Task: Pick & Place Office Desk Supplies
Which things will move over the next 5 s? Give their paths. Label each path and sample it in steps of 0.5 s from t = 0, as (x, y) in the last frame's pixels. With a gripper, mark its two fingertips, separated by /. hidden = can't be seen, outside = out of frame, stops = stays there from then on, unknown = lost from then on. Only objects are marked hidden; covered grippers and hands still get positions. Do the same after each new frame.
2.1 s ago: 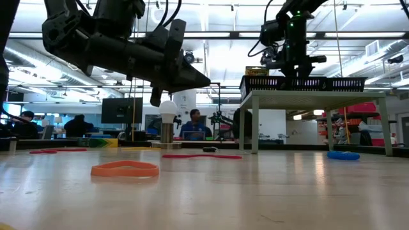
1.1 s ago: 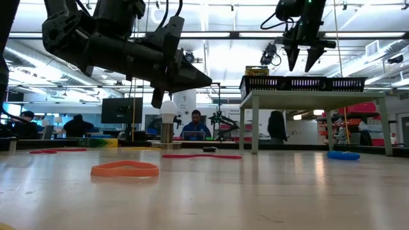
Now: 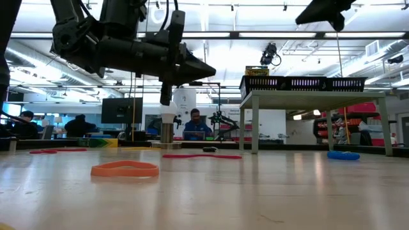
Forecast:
orange rubber band: (125, 169) (125, 169) (125, 169) (125, 169) (125, 169) (109, 152) (93, 146) (94, 159) (95, 162) (92, 160) (105, 135)
robot's left gripper: (215, 72)/(215, 71) (197, 85)/(197, 85) (172, 107)/(175, 103) (117, 143)/(120, 137) (125, 156)/(129, 151) (117, 166)/(117, 166) (154, 114)/(154, 114) (134, 116)/(134, 114) (107, 142)/(102, 136) (93, 166)/(92, 167) (104, 119)/(104, 119)
robot's right gripper: (295, 22)/(296, 24) (299, 19)/(299, 20) (296, 24)/(296, 24) (296, 37)/(296, 38) (293, 46)/(293, 46) stops

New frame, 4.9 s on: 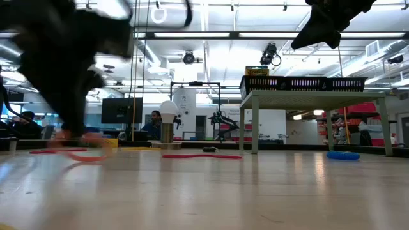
orange rubber band: (81, 147) (202, 88) (220, 86) (222, 84) (218, 75) (220, 61) (219, 54) (228, 93) (247, 158) (261, 160) (264, 161)
robot's left gripper: (83, 136)/(83, 136) (203, 76)/(203, 76) (220, 68)/(220, 68) (222, 65)/(222, 65) (224, 62)/(224, 62) (220, 47)/(221, 42) (221, 39)/(221, 39) (221, 39)/(222, 36) (221, 39)/(221, 39) (189, 74)/(189, 74) (184, 83)/(184, 82)
robot's right gripper: (292, 47)/(292, 47) (295, 47)/(295, 47) (274, 58)/(274, 66) (235, 71)/(238, 75) (221, 67)/(222, 69) (222, 61)/(222, 61) (214, 46)/(216, 48) (214, 39)/(214, 40) (239, 65)/(239, 66) (258, 139)/(260, 142) (256, 161)/(257, 160)

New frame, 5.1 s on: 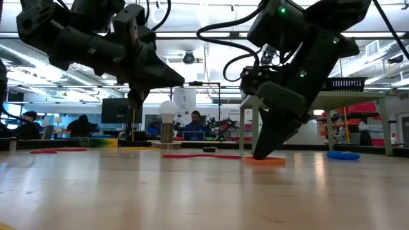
orange rubber band: (264, 161) (262, 103) (286, 47) hidden hidden hidden hidden hidden hidden hidden hidden
robot's left gripper: (184, 83)/(184, 82) (186, 81)/(186, 80) (190, 76)/(190, 75) (190, 75)/(191, 74) (190, 76)/(190, 75) (187, 85)/(187, 84) (170, 90)/(170, 90) (177, 80)/(177, 80) (145, 98)/(145, 98) (149, 121)/(149, 121) (144, 133)/(148, 131)
robot's right gripper: (257, 161)/(258, 161) (261, 105)/(261, 105) (287, 41)/(288, 41) (298, 75)/(298, 75) (297, 83)/(305, 82) (293, 74)/(302, 73) (286, 39)/(287, 40) (271, 24)/(272, 26) (273, 21)/(273, 21) stops

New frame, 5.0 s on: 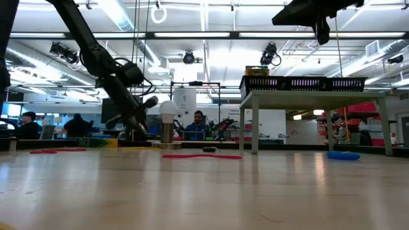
light bulb on metal base: (167, 125) (172, 125) (171, 125) (168, 125) (168, 125) (168, 125) (168, 125) (167, 121) (173, 110) (182, 114) (190, 118)
robot's left gripper: (144, 133)/(148, 131) (151, 139)/(156, 137) (148, 139)/(153, 137) (140, 130)/(141, 130) (153, 122)/(157, 119) (154, 126)/(166, 123) (162, 125)/(174, 123) (166, 128)/(174, 127) (177, 112)/(184, 109) (195, 119)/(202, 116) (198, 124)/(207, 122)

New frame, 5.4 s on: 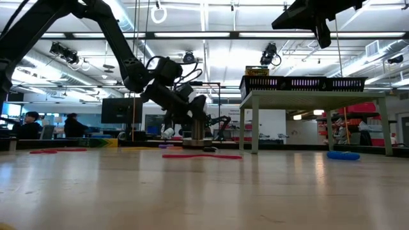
purple spiral hair tie: (166, 146) (166, 146) (166, 146) (166, 146) (166, 146) (166, 146) (166, 146) (157, 143) (167, 119) (191, 103) (216, 91)
robot's left gripper: (197, 123)/(208, 120) (196, 118)/(206, 113) (194, 121)/(204, 115) (198, 117)/(211, 107) (174, 105)/(182, 100) (157, 126)/(158, 125) (152, 146)/(162, 144) (151, 141)/(152, 141) (161, 114)/(161, 114) (187, 107)/(188, 106) (222, 90)/(222, 90)
robot's right gripper: (272, 26)/(273, 26) (273, 26)/(273, 26) (272, 25)/(273, 26) (272, 25)/(273, 26) (272, 25)/(273, 26) (272, 25)/(273, 26) (272, 25)/(273, 26) (273, 27)/(273, 27) (274, 49)/(274, 49) (241, 77)/(244, 83) (225, 79)/(232, 93)

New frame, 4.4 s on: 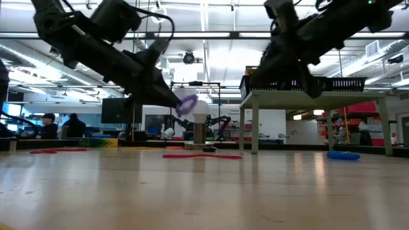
purple spiral hair tie: (187, 105) (211, 93) (241, 76) (285, 42) hidden hidden hidden hidden hidden hidden hidden
robot's left gripper: (180, 105)/(180, 104) (219, 92)/(220, 91) (216, 86)/(219, 80) (207, 73)/(209, 67) (220, 69)/(220, 68) (215, 79)/(215, 78) (196, 66)/(196, 65) (154, 95)/(154, 95) (154, 133)/(159, 131) (161, 146)/(169, 145) (161, 143)/(161, 143)
robot's right gripper: (251, 81)/(253, 85) (225, 79)/(232, 93) (235, 68)/(236, 70) (294, 34)/(295, 35) (327, 70)/(329, 69) (324, 81)/(333, 78) (331, 59)/(339, 58) (315, 45)/(315, 45) (301, 39)/(301, 39) (296, 29)/(296, 30) (295, 28)/(296, 29)

